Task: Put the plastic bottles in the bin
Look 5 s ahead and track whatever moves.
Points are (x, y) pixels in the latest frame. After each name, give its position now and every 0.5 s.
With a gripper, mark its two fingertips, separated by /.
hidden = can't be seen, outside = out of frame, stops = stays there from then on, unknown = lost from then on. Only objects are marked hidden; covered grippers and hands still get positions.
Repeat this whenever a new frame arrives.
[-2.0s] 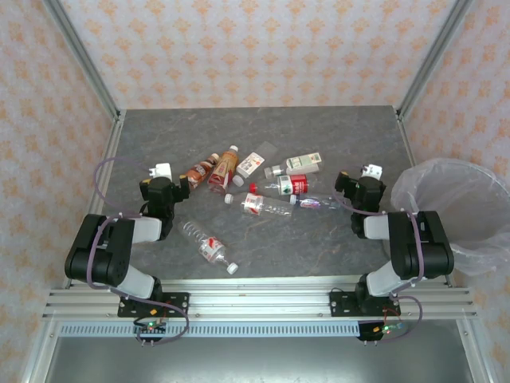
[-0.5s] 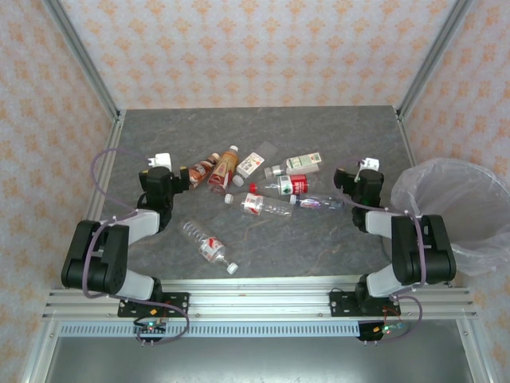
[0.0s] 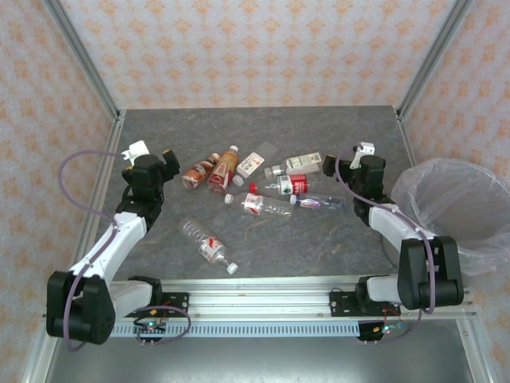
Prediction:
clear water bottle with red and white label: (209, 247) (209, 247) (209, 247) (213, 242) (217, 238) (222, 234) (236, 198) (248, 172) (252, 170) (259, 170) (266, 169)
robot's left gripper: (137, 166)/(165, 154) (153, 208)/(178, 190) (168, 235)/(189, 213) (181, 244)/(199, 222) (192, 235)/(203, 223) (205, 217)/(216, 209) (225, 171)/(236, 165) (241, 149)/(252, 146) (242, 150)/(253, 146) (239, 150)/(260, 143) (216, 141)/(240, 137)
robot's right gripper: (330, 157)/(356, 161) (314, 154)/(335, 162) (310, 151)/(330, 159) (313, 146)/(333, 152) (313, 151)/(333, 157) (312, 155)/(331, 160) (279, 170)/(298, 170) (241, 181)/(259, 174) (241, 181)/(255, 175) (243, 178)/(255, 174) (258, 178)/(271, 174)

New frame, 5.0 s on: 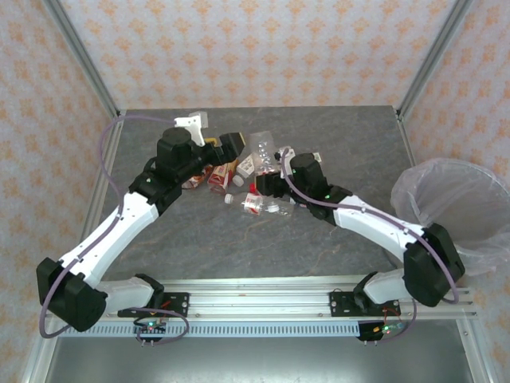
clear water bottle with red and white label: (266, 169) (333, 163) (400, 158) (455, 157) (460, 177) hidden (434, 226) (427, 221) hidden hidden hidden
bin lined with clear plastic bag: (451, 217) (451, 217) (451, 217) (451, 217) (451, 217) (449, 215) (444, 210) (441, 205) stops
robot's left gripper: (216, 140)/(241, 136) (195, 158)/(221, 149) (190, 169)/(214, 157) (198, 171)/(221, 160) (201, 168)/(223, 157) (200, 170)/(222, 158) (201, 172)/(223, 160) (194, 175)/(217, 161) (180, 180)/(202, 163) (164, 172)/(188, 156) (164, 172)/(191, 167)
robot's right gripper: (257, 178)/(270, 174) (290, 156)/(307, 152) (380, 134)/(403, 138) (439, 156)/(461, 167) (446, 180)/(465, 194) (442, 181)/(464, 200) (427, 176)/(450, 195) (420, 168)/(444, 186) (424, 160)/(452, 181) (405, 146)/(437, 164) (360, 129)/(388, 138)

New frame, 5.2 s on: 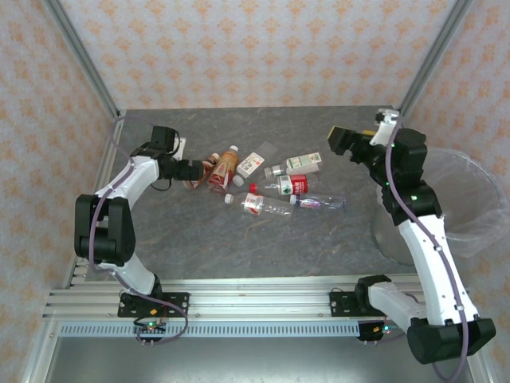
small brown coffee bottle: (199, 172) (200, 172) (201, 171) (204, 171) (203, 171) (199, 159) (215, 158) (237, 163) (261, 173) (265, 171) (270, 169)
robot's left gripper: (172, 172)/(198, 173) (178, 173)/(200, 181) (179, 170)/(199, 180) (185, 176)/(202, 186) (188, 179)/(200, 186) (184, 170)/(197, 175) (186, 170)/(201, 172) (229, 180)/(244, 185) (252, 182)/(265, 190) (256, 181)/(268, 190) (256, 181)/(268, 189)
robot's right gripper: (336, 128)/(363, 133) (309, 139)/(336, 136) (310, 136)/(338, 134) (312, 137)/(341, 136) (312, 139)/(341, 137) (320, 140)/(350, 143) (315, 144)/(343, 147) (293, 147)/(315, 152) (269, 149)/(283, 151) (270, 144)/(279, 146) (272, 145)/(277, 146)

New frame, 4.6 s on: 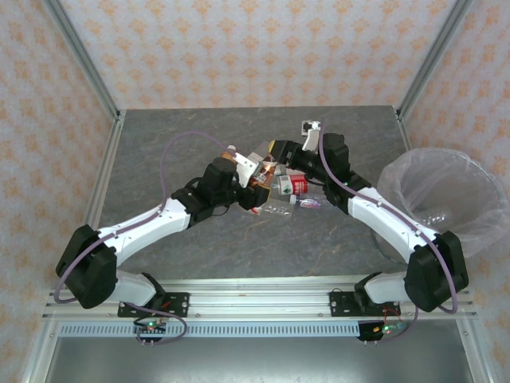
small brown coffee bottle: (265, 171) (271, 168) (278, 165) (293, 162) (327, 156) (373, 148) (410, 152) (426, 162) hidden hidden hidden
robot's left gripper: (256, 181)/(268, 189) (256, 181)/(269, 189) (253, 176)/(275, 190) (220, 160)/(248, 166) (200, 163)/(229, 159) (202, 168)/(232, 165) (204, 168)/(233, 166) (204, 168)/(233, 165) (205, 168)/(234, 165) (206, 169)/(234, 166) (199, 171)/(227, 165)
robot's right gripper: (271, 144)/(279, 146) (272, 145)/(277, 146) (280, 142)/(286, 143) (306, 134)/(313, 135) (345, 131)/(353, 133) (399, 129)/(409, 133) (431, 134)/(443, 139) (452, 145)/(462, 152) (446, 163)/(455, 169) (429, 175)/(437, 181) (422, 176)/(439, 189)

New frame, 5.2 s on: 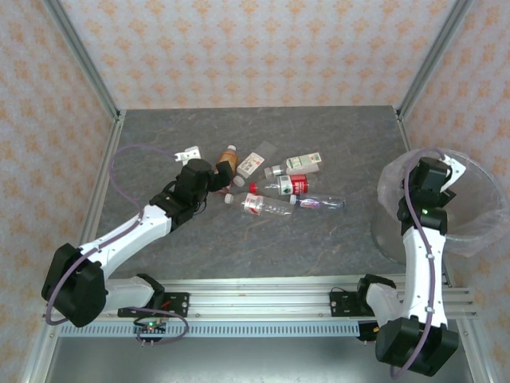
gold and red tea bottle: (225, 170) (225, 170) (225, 170) (226, 170) (226, 170) (227, 170) (227, 170) (228, 170) (227, 167) (227, 159) (237, 159)
robot's left gripper: (196, 173)/(224, 165) (193, 177)/(219, 166) (196, 178)/(222, 168) (201, 177)/(228, 174) (207, 177)/(231, 180) (212, 178)/(234, 183) (214, 177)/(231, 183) (215, 179)/(229, 184) (213, 180)/(227, 185) (215, 173)/(230, 177) (227, 173)/(241, 176)
robot's right gripper: (424, 175)/(442, 189) (432, 171)/(452, 189) (430, 162)/(454, 188) (401, 145)/(426, 167) (347, 141)/(376, 153) (328, 142)/(357, 151) (328, 145)/(357, 154) (328, 146)/(357, 154) (326, 147)/(355, 155) (321, 149)/(348, 159) (310, 147)/(334, 155)

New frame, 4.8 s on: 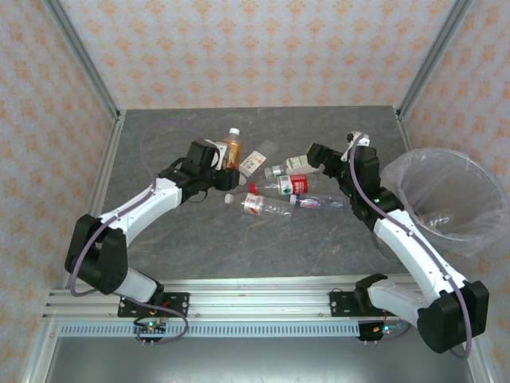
gold and red tea bottle: (230, 157) (248, 162) (260, 167) (267, 171) (267, 171) (267, 171) (269, 172) (275, 172) (285, 171) (308, 166) (352, 163)
robot's left gripper: (221, 173)/(236, 176) (240, 176)/(252, 180) (255, 179)/(264, 187) (259, 183)/(268, 191) (259, 183)/(268, 191) (260, 183)/(268, 191) (253, 177)/(270, 189) (235, 169)/(257, 179) (213, 167)/(238, 169) (207, 168)/(232, 167) (205, 170)/(230, 167)
robot's right gripper: (315, 147)/(341, 155) (295, 149)/(317, 157) (278, 145)/(294, 151) (270, 139)/(279, 144) (274, 141)/(276, 142) (275, 141)/(278, 142) (277, 142)/(281, 144) (283, 143)/(287, 145) (293, 142)/(297, 143) (315, 139)/(320, 140) (369, 132)/(376, 133)

